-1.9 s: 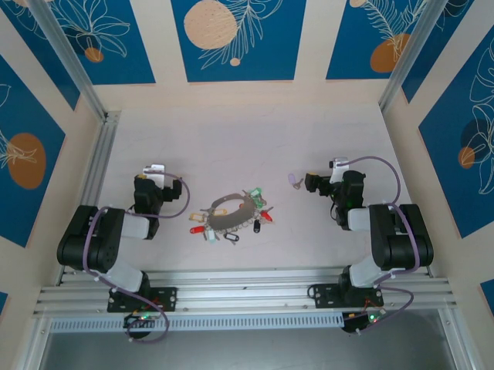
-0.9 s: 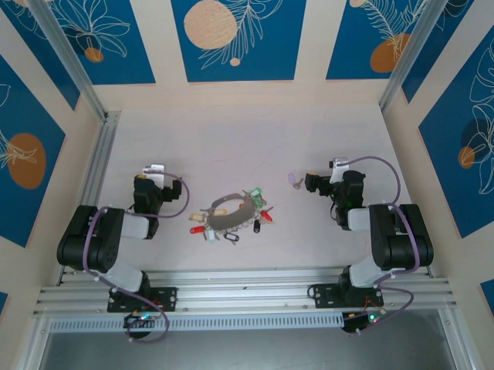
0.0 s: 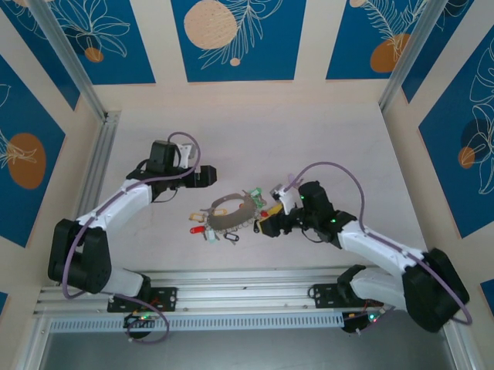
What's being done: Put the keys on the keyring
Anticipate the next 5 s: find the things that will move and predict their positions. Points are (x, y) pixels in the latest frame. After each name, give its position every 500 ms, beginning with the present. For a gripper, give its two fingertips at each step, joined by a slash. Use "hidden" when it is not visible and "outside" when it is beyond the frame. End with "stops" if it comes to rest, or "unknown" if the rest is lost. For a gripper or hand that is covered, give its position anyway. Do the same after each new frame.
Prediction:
robot's left gripper: (194, 176)/(216, 175) (202, 173)/(222, 173) (202, 173)/(222, 172) (203, 171)/(223, 170) (203, 169)/(222, 169) (202, 170)/(222, 169) (199, 172)/(219, 171) (200, 178)/(218, 178) stops
robot's right gripper: (258, 224)/(268, 213) (249, 228)/(252, 224) (248, 224)/(250, 221) (250, 225)/(252, 223) (249, 225)/(250, 223) (251, 223)/(251, 223) (249, 223)/(252, 216) (249, 227)/(252, 223) (245, 219)/(246, 218) stops

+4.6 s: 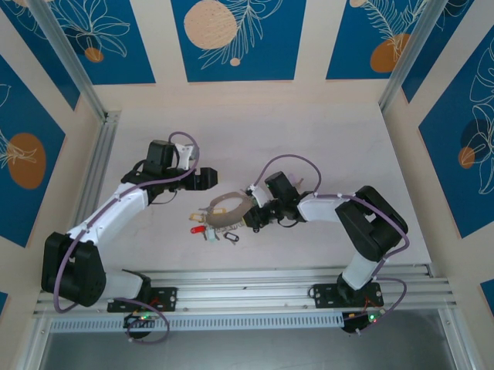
robot's left gripper: (200, 178)/(218, 178) (199, 178)/(217, 178) (199, 179)/(217, 179) (199, 178)/(217, 178) (199, 177)/(218, 177) (199, 178)/(217, 178) (198, 179)/(217, 179) (203, 178)/(212, 180) (223, 185)/(227, 193) (235, 187)/(236, 196) (240, 193)/(240, 196)
robot's right gripper: (243, 220)/(246, 218) (244, 221)/(249, 218) (247, 220)/(253, 217) (250, 218)/(255, 216) (250, 222)/(254, 219) (247, 217)/(250, 216) (248, 212)/(248, 212) (246, 207)/(246, 207) (243, 193)/(243, 193) (239, 188)/(239, 188) (239, 189)/(239, 188)

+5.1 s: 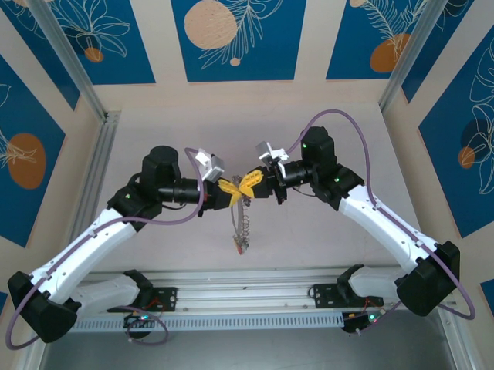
robot's right gripper: (240, 189)/(240, 189) (240, 189)/(239, 184) (256, 200)/(255, 189) (249, 204)/(249, 199) (250, 201)/(249, 192) (251, 214)/(251, 206) (242, 204)/(242, 198) (240, 203)/(239, 197) (236, 201)/(236, 197) (235, 204)/(233, 192) (233, 198)/(233, 192)

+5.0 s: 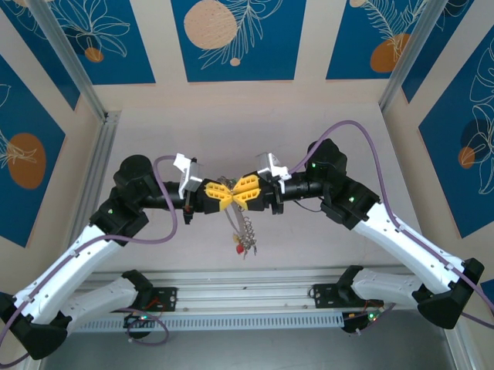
robot's left gripper: (233, 198)/(233, 198) (233, 198)/(233, 198) (228, 181)/(230, 204) (223, 185)/(226, 201) (225, 189)/(227, 199) (227, 196)/(227, 196) stops
robot's right gripper: (233, 198)/(233, 192) (234, 198)/(233, 194) (238, 196)/(238, 196) (233, 191)/(233, 191) (229, 196)/(229, 196) (229, 196)/(228, 193) (257, 203)/(261, 180) (285, 169)/(297, 168) (287, 172)/(297, 171) (289, 182)/(297, 181) (290, 183)/(298, 183)

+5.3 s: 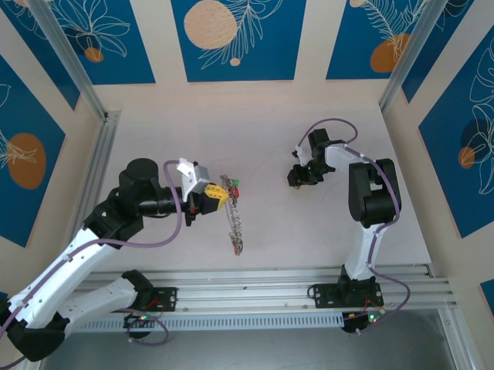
large metal keyring with tagged keys: (232, 211) (232, 213) (231, 210) (231, 211) (230, 209) (226, 201) stops
key with purple tag: (295, 181) (295, 181) (293, 182) (291, 184) (272, 185) (255, 191) (239, 195) (231, 194) stops
robot's left gripper: (227, 195)/(227, 195) (227, 195)/(227, 195) (227, 195)/(227, 196) (227, 195)/(227, 195) (226, 193)/(226, 193) (220, 183)/(221, 184) stops
robot's right gripper: (291, 184)/(298, 184) (292, 185)/(300, 184) (293, 185)/(296, 185) (293, 185)/(293, 185) (272, 184)/(272, 184) (257, 187)/(257, 187) (244, 193)/(244, 193) (234, 190)/(234, 190) (230, 189)/(230, 189) (230, 187)/(230, 187) (230, 185)/(230, 185)

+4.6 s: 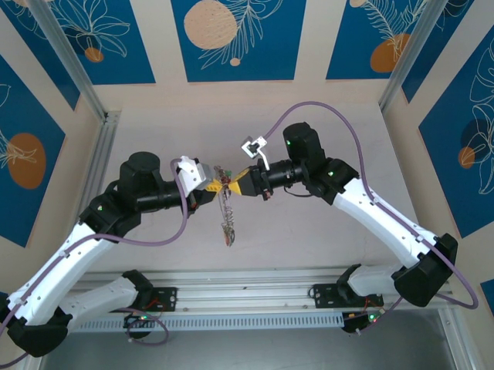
large metal keyring with tagged keys: (225, 203) (225, 203) (225, 203) (221, 200) (210, 190) (189, 175) (165, 166) (157, 163) stops
key with purple tag: (227, 191) (228, 192) (230, 193) (223, 205) (204, 234) (189, 257) stops
robot's left gripper: (221, 186)/(221, 186) (221, 187)/(221, 187) (220, 187)/(220, 187) (218, 184)/(218, 185) (217, 182)/(217, 182) (180, 156)/(180, 156) (150, 149)/(150, 149) stops
robot's right gripper: (230, 186)/(230, 186) (230, 183)/(230, 183) (229, 186)/(229, 186) (235, 187)/(235, 187) (244, 186)/(246, 183) (242, 230)/(252, 220) (211, 258)/(215, 239) (199, 259)/(199, 242) (196, 260)/(196, 248) (193, 259)/(193, 253) (194, 255)/(194, 255)

